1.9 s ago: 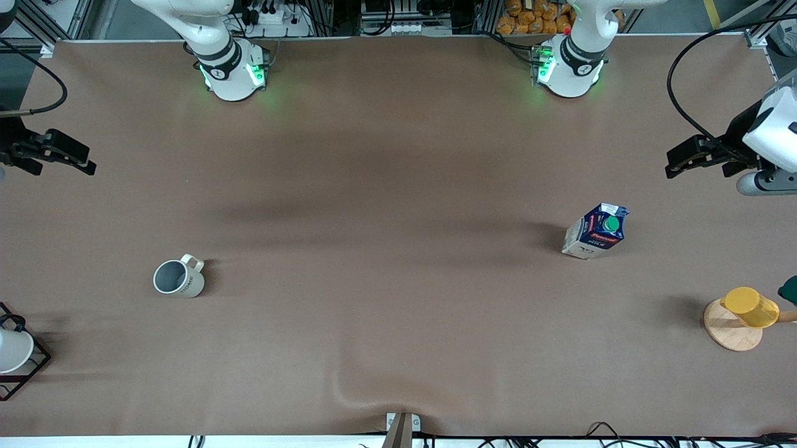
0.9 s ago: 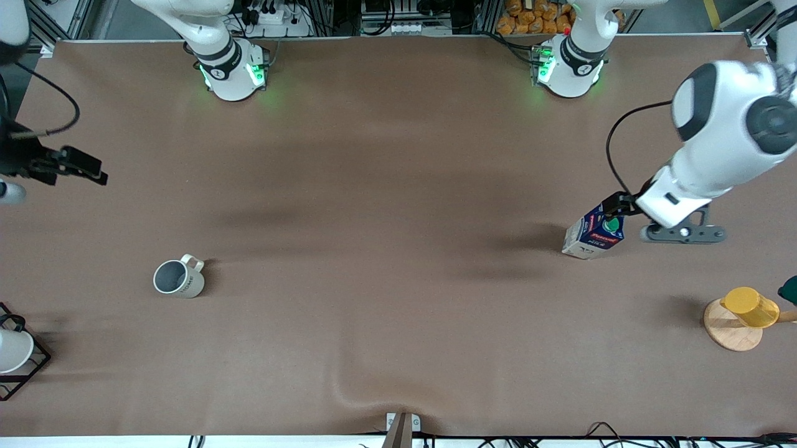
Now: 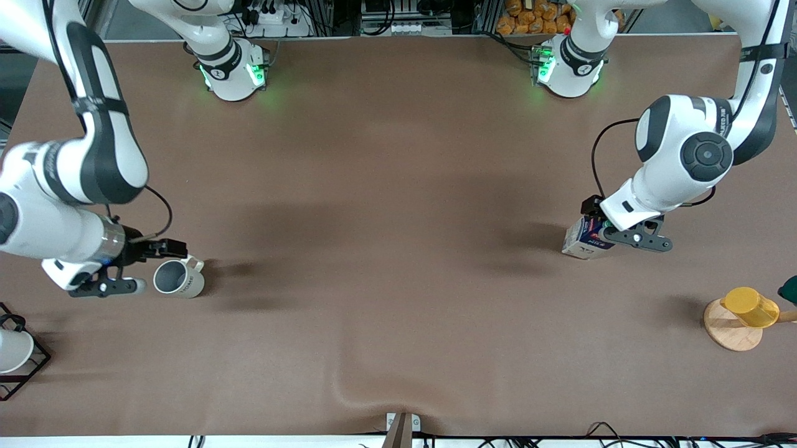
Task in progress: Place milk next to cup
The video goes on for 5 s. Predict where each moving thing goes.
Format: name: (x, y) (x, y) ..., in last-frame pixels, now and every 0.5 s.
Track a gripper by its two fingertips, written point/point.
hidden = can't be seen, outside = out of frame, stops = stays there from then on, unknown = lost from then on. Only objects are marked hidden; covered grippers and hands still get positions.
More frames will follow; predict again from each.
grey mug: (179, 276) (179, 276) (182, 279) (184, 284) (185, 290) (226, 296) (268, 301) (327, 300) (374, 281) (406, 267) (414, 262)
blue and white milk carton: (595, 231) (595, 231) (595, 231) (601, 238) (606, 245) (597, 242) (586, 239) (571, 233) (562, 227) (548, 222) (526, 216)
robot's left gripper: (589, 218)/(628, 226) (586, 221)/(623, 228) (592, 224)/(615, 229) (605, 232)/(623, 235) (616, 230)/(635, 234) (603, 227)/(622, 231) (598, 226)/(617, 229) (578, 219)/(598, 221) (567, 212)/(586, 214) (563, 209)/(581, 211) (534, 202)/(552, 203)
robot's right gripper: (146, 258)/(184, 255) (166, 272)/(201, 269) (172, 272)/(205, 270) (181, 272)/(200, 270) (190, 281)/(192, 281) (187, 274)/(188, 273) (244, 277)/(246, 276) (322, 281)/(322, 279) (386, 264)/(386, 262) (408, 244)/(408, 242) (412, 242)/(412, 239)

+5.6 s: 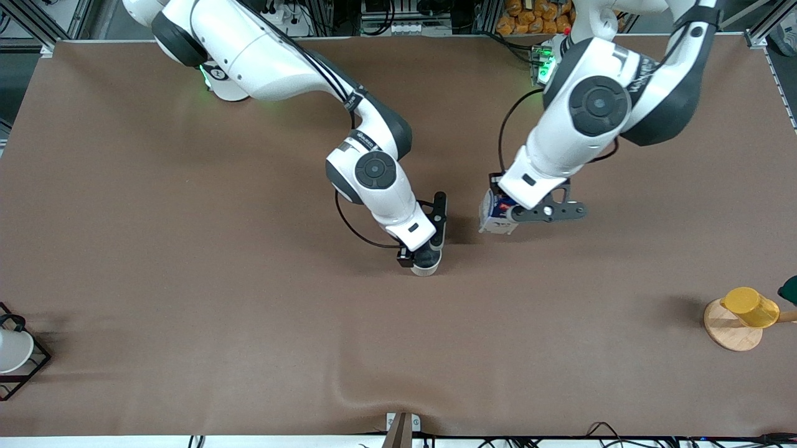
blue and white milk carton: (499, 209) (475, 209) (450, 210) (425, 210) stops
robot's left gripper: (503, 195)/(521, 194) (470, 193)/(488, 192) (432, 197)/(448, 195) (420, 202)/(435, 200) (416, 205)/(431, 203) (410, 206)/(433, 204) (415, 219)/(455, 214) (527, 229)/(569, 212) (607, 194)/(654, 181) (668, 162)/(720, 156) (676, 157)/(729, 153)
robot's right gripper: (412, 260)/(415, 232) (351, 279)/(363, 242) (243, 291)/(268, 254) (163, 251)/(198, 217) (112, 212)/(157, 190) (87, 173)/(132, 169) (53, 159)/(100, 160) (46, 157)/(94, 160) (40, 156)/(89, 160) stops

